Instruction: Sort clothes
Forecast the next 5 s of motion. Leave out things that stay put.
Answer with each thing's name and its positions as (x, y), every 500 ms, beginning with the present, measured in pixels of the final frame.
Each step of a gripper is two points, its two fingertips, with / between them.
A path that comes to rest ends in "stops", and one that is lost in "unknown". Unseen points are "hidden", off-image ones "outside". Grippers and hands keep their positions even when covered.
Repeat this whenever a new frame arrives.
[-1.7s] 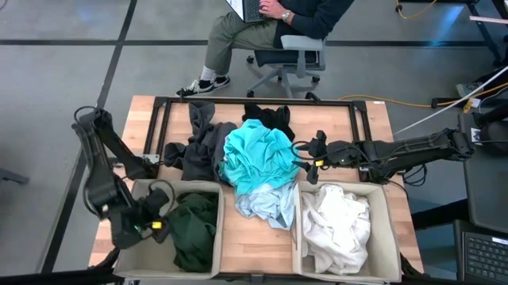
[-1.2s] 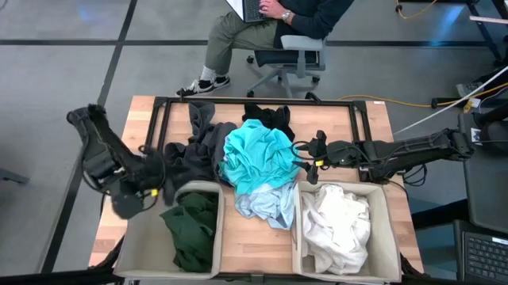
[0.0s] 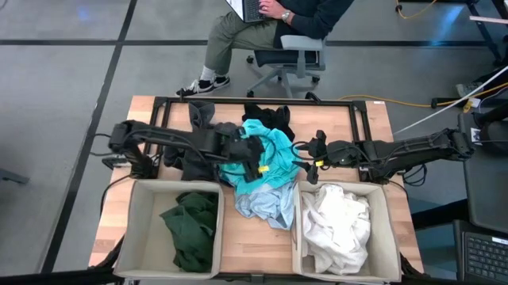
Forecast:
turquoise garment: (260, 156) (260, 156) (260, 156) (260, 157) (260, 157) (260, 157) (258, 152) (252, 146) (230, 161) (203, 182) (182, 199)
robot's left gripper: (257, 149)/(260, 158) (249, 157)/(248, 166) (251, 156)/(252, 164) (257, 146)/(259, 161) (249, 156)/(249, 168) (255, 159)/(256, 159) (258, 145)/(258, 146) (244, 130)/(245, 132) (217, 140)/(218, 142) (181, 162)/(181, 164) (171, 180)/(171, 182)

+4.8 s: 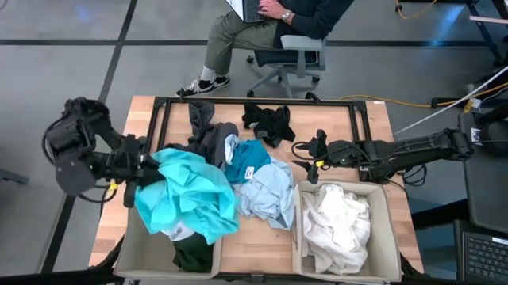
turquoise garment: (187, 195) (176, 204) (163, 205) (170, 209) (180, 212) stops
robot's left gripper: (175, 171)/(174, 173) (159, 190)/(159, 191) (141, 193)/(142, 194) (152, 209)/(153, 210) (180, 210)/(181, 211) (181, 217)/(182, 218) (178, 216)/(183, 220) (172, 217)/(178, 221) (177, 205)/(180, 210) (211, 159)/(215, 167) (250, 147)/(255, 156)

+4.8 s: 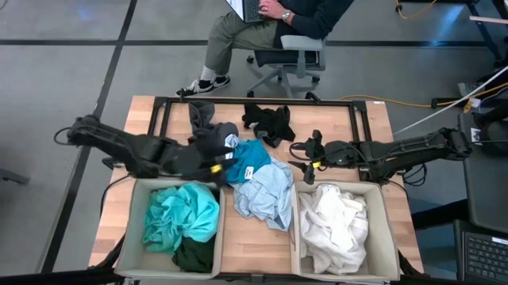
teal blue garment: (246, 161) (246, 161) (245, 161) (245, 162) (245, 164) (246, 163) (247, 164) (230, 174) (212, 185) (195, 196) (183, 207)
robot's left gripper: (235, 149)/(240, 158) (261, 144)/(265, 153) (253, 155)/(257, 164) (247, 161)/(251, 168) (254, 171)/(256, 176) (256, 170)/(257, 171) (260, 157)/(261, 159) (251, 149)/(252, 151) (220, 173)/(220, 175) (181, 190)/(181, 192) (168, 206)/(169, 208)

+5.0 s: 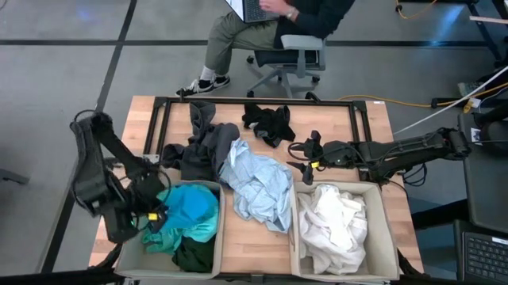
teal blue garment: (183, 207) (183, 208) (176, 213) stops
robot's left gripper: (168, 206)/(169, 208) (176, 212)/(177, 214) (174, 220)/(175, 221) (173, 216)/(178, 223) (169, 214)/(174, 220) (188, 190)/(188, 198) (211, 166)/(215, 175) (224, 157)/(226, 167) (222, 159)/(225, 168) (222, 159)/(225, 168) (222, 164)/(224, 174)
robot's right gripper: (287, 162)/(290, 149) (287, 162)/(290, 149) (287, 162)/(290, 149) (287, 162)/(290, 149) (287, 162)/(290, 149) (286, 162)/(290, 149) (284, 152)/(288, 138) (263, 130)/(270, 119) (260, 143)/(266, 133) (268, 143)/(273, 133) (270, 140)/(272, 136)

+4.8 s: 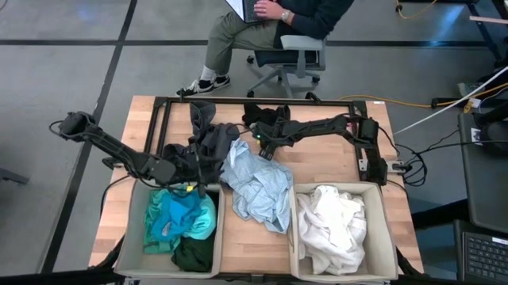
black garment: (268, 123) (268, 121) (267, 130) (286, 140) (306, 149) (328, 163) (338, 197) (331, 195) stops
robot's right gripper: (268, 142)/(273, 133) (271, 135)/(271, 134) (269, 118)/(269, 117) (295, 110)/(296, 110) (333, 115)/(333, 114) (357, 148)/(356, 147) (352, 163)/(352, 162) (329, 203)/(329, 202) (319, 215)/(319, 215) (322, 216)/(323, 211) (330, 227)/(331, 214)

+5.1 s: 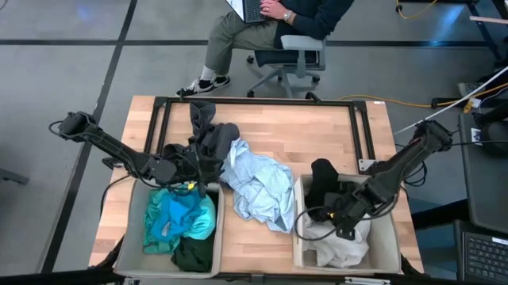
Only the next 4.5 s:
robot's right gripper: (333, 225)/(334, 211) (332, 182)/(336, 168) (330, 160)/(337, 148) (315, 174)/(318, 161) (316, 201)/(314, 188) (305, 206)/(301, 191) (273, 186)/(273, 170) (259, 185)/(259, 171) (263, 194)/(263, 182) (261, 194)/(260, 185)

